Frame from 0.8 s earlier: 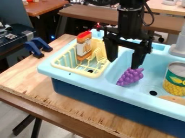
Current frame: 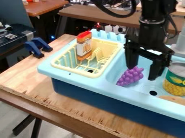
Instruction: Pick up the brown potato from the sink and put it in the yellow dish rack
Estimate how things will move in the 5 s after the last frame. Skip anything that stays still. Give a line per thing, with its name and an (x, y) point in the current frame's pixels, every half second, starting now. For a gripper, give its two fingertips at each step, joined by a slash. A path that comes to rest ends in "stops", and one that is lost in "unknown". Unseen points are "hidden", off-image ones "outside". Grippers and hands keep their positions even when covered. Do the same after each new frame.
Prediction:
brown potato: (174, 103) (174, 103) (174, 103) (174, 103) (174, 103) (174, 103) (177, 104) (178, 103) (183, 99) (170, 83) (131, 53)
black robot gripper: (131, 69)/(152, 80) (140, 76)/(160, 87) (149, 84)/(169, 94) (155, 91)/(174, 100) (160, 97)/(177, 104) (159, 98)/(175, 105) (162, 101)/(169, 104) (164, 98)/(171, 101) (172, 86)/(179, 91) (157, 70)/(164, 76) (116, 42)/(123, 47)

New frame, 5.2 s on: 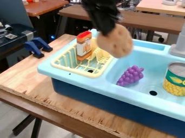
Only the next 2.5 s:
brown potato: (115, 41) (101, 49) (88, 57) (81, 62) (79, 65) (78, 67)
black robot gripper: (100, 31)/(106, 35) (89, 40)/(95, 44) (78, 48)/(84, 52) (71, 55)/(78, 58) (67, 60)/(74, 62) (66, 50)/(81, 54)

